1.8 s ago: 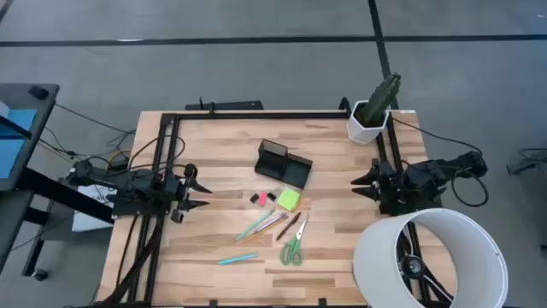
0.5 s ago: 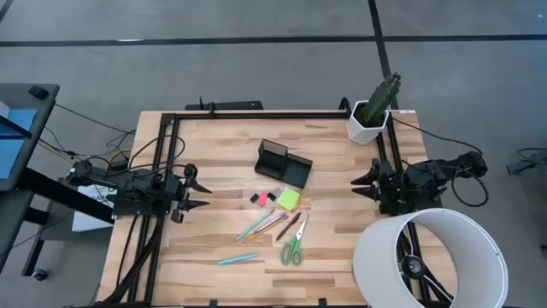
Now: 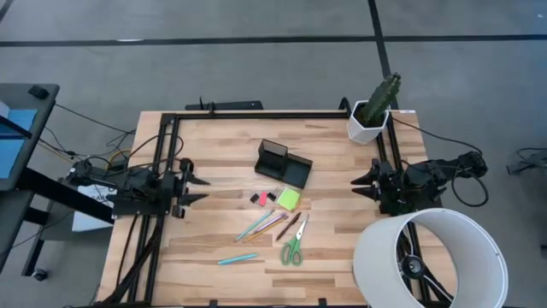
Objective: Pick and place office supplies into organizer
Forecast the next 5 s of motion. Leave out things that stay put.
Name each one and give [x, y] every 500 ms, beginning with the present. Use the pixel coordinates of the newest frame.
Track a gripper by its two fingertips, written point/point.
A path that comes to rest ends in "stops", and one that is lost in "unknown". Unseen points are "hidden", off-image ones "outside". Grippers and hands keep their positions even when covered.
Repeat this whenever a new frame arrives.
robot's left gripper: [210, 183]/[209, 193] [210, 170]/[209, 176] [204, 160]/[202, 164] [205, 149]/[205, 155] [203, 145]/[206, 152] stops
robot's right gripper: [351, 190]/[350, 184] [351, 191]/[350, 184] [353, 173]/[353, 166] [331, 174]/[331, 166] [299, 204]/[297, 196] [296, 211]/[292, 205] [295, 209]/[292, 202] [296, 209]/[293, 204] [290, 204]/[290, 204] [285, 167]/[285, 167] [290, 171]/[290, 171]

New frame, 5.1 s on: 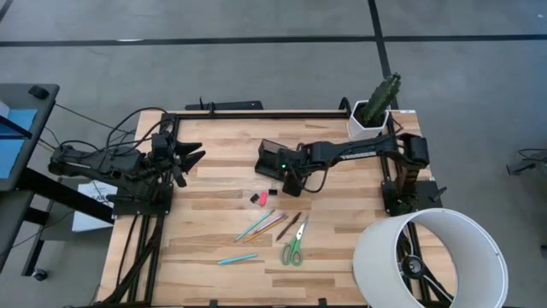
robot's left gripper: [203, 144]/[206, 151] [203, 144]/[206, 151] [204, 146]/[207, 153] [228, 177]/[229, 185] [244, 189]/[243, 197] [256, 193]/[250, 204] [260, 192]/[253, 203] [266, 189]/[261, 200] [265, 193]/[262, 206] [267, 191]/[264, 206] [265, 196]/[264, 205]
robot's right gripper: [291, 173]/[291, 173] [290, 174]/[290, 174] [288, 176]/[289, 173] [287, 188]/[292, 179] [280, 190]/[286, 181] [271, 197]/[277, 187] [263, 191]/[270, 180] stops

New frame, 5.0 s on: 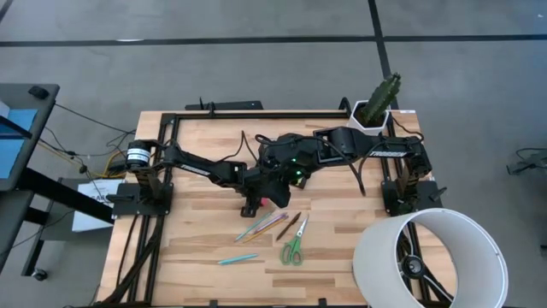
green sticky note pad: [296, 175] [296, 175] [296, 175] [295, 178] [293, 183] [292, 185] [291, 186] hidden hidden hidden hidden
robot's left gripper: [265, 196]/[264, 205] [270, 187]/[270, 192] [266, 161]/[266, 167] [267, 158]/[267, 171] [265, 162]/[265, 175] [270, 165]/[271, 177] [267, 159]/[273, 175] [255, 181]/[254, 199] [263, 189]/[251, 204] [261, 190]/[249, 201] [258, 191]/[249, 200]
robot's right gripper: [262, 190]/[267, 179] [262, 190]/[267, 179] [262, 191]/[267, 179] [262, 191]/[267, 179] [262, 192]/[267, 180] [263, 197]/[267, 184] [265, 204]/[269, 191] stops

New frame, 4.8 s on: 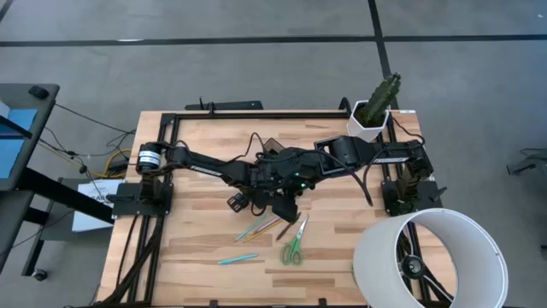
robot's left gripper: [260, 190]/[250, 200] [256, 192]/[249, 199] [257, 185]/[254, 191] [266, 159]/[262, 165] [270, 157]/[265, 167] [262, 182]/[255, 191] [280, 202]/[270, 208] [277, 196]/[268, 201] [283, 186]/[274, 192] [279, 183]/[270, 190] [274, 190]/[267, 198]

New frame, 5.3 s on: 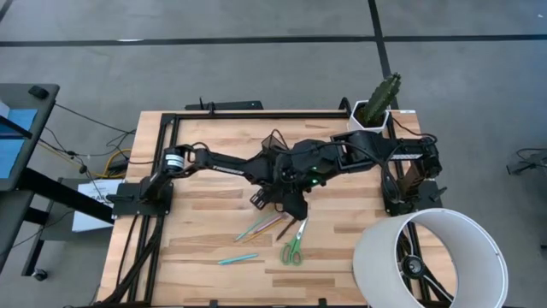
robot's left gripper: [279, 185]/[272, 193] [279, 179]/[273, 188] [263, 186]/[259, 196] [271, 181]/[275, 189] [265, 176]/[271, 184] [262, 178]/[271, 186] [265, 177]/[274, 185] [266, 179]/[274, 188] [268, 186]/[270, 189] [266, 170]/[266, 170] [262, 151]/[262, 151]
robot's right gripper: [271, 201]/[273, 187] [271, 201]/[273, 187] [272, 200]/[275, 187] [275, 201]/[276, 187] [281, 204]/[282, 190] [283, 209]/[284, 195] [285, 213]/[285, 198] stops

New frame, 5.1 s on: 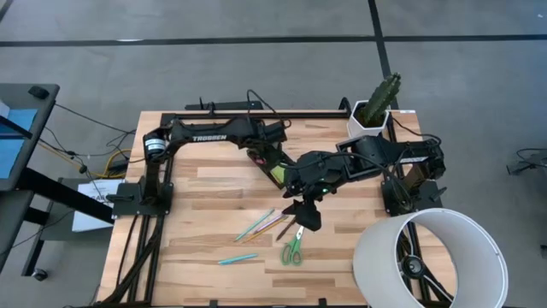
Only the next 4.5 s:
robot's left gripper: [264, 151]/[264, 151] [265, 149]/[267, 153] [264, 157]/[267, 163] [238, 142]/[240, 149] [192, 124]/[197, 130] [235, 181]/[238, 186] [259, 209]/[261, 214] [275, 231]/[277, 237] [281, 231]/[283, 237] [282, 224]/[284, 230]
robot's right gripper: [284, 213]/[284, 199] [283, 215]/[283, 200] [293, 208]/[293, 193] [314, 191]/[321, 177] [334, 156]/[339, 140] [307, 179]/[304, 168] [298, 192]/[294, 183] [293, 194]/[288, 185] [296, 206]/[291, 197] [303, 224]/[296, 215]

